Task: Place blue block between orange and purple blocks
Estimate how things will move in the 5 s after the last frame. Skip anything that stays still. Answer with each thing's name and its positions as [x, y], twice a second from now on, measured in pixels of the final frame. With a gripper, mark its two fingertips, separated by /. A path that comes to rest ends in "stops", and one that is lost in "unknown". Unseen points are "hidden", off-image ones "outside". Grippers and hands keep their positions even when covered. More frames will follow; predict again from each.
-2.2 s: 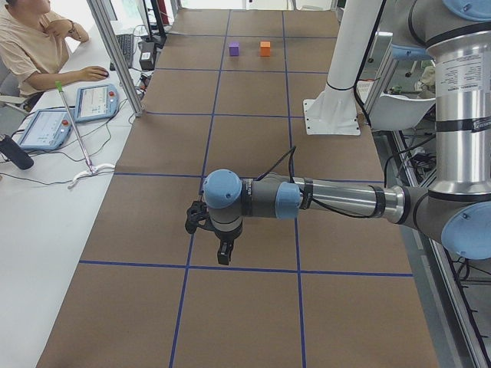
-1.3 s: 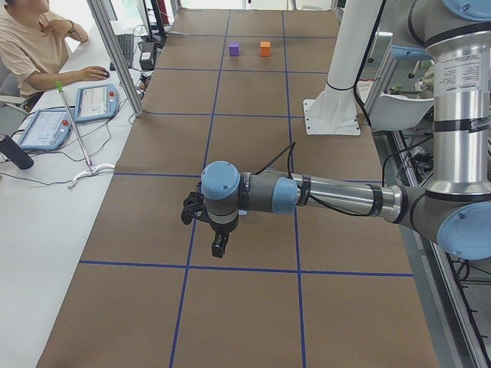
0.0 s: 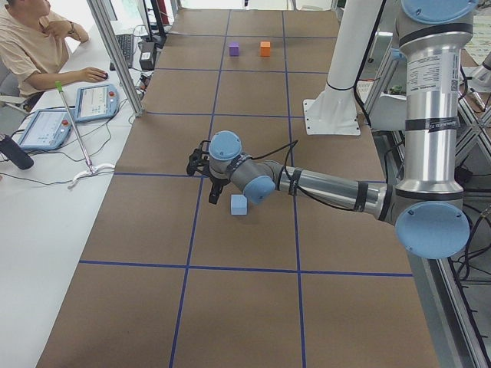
light blue block: [239, 205] [239, 205] [239, 205] [238, 200] [237, 190] [235, 170] [235, 135] [240, 119] [242, 113] stops
robot's left gripper: [214, 200]/[223, 178] [223, 205]/[228, 186] [231, 212]/[235, 194] [235, 217]/[238, 199] [235, 211]/[238, 200] [230, 177]/[233, 168] [233, 129]/[235, 121] [239, 116]/[240, 109] [237, 115]/[240, 104] [221, 108]/[225, 96] [205, 133]/[214, 122]
robot's right gripper: [247, 7]/[245, 1] [247, 7]/[245, 1] [247, 7]/[245, 1] [247, 7]/[245, 1] [247, 8]/[245, 1] [247, 8]/[245, 1] [247, 8]/[245, 2] [247, 8]/[245, 2] [246, 8]/[243, 2] [240, 11]/[236, 6] [231, 30]/[228, 27]

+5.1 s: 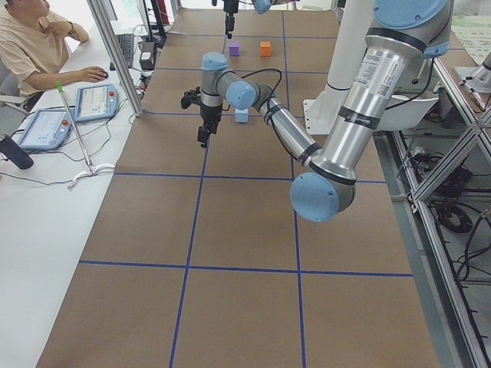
light blue block: [242, 113] [242, 113] [242, 113] [242, 113] [242, 113] [242, 113] [241, 94] [240, 71] [239, 47] [241, 45] [244, 44]
robot's left gripper: [204, 149]/[213, 136] [201, 204]/[212, 187] [207, 259]/[221, 235] [211, 268]/[224, 242] [211, 268]/[224, 242] [211, 267]/[224, 241] [211, 267]/[224, 241] [211, 267]/[224, 241] [210, 266]/[224, 241] stops
robot's right gripper: [230, 40]/[228, 36] [238, 69]/[238, 62] [243, 96]/[243, 86] [241, 110]/[242, 99] [241, 116]/[242, 105] [243, 117]/[243, 109] [238, 100]/[238, 93] [236, 70]/[236, 65] [241, 48]/[240, 43] [248, 42]/[247, 37] [250, 44]/[249, 40]

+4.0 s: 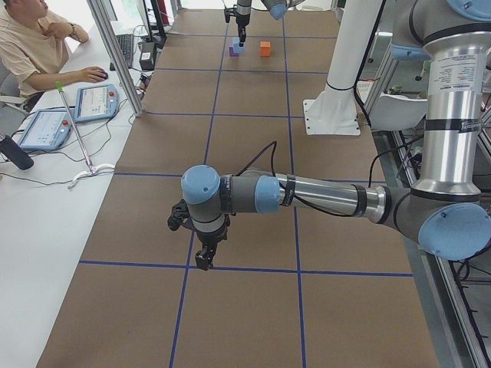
light blue block: [239, 45] [241, 45] [244, 44] [247, 44] [248, 46] stops
robot's right gripper: [241, 47]/[240, 42] [248, 42]/[247, 37] [250, 44]/[249, 40] [249, 45]/[249, 41] [250, 47]/[249, 40] [248, 42]/[247, 35] [246, 16]/[244, 9] outside [258, 1]/outside stops

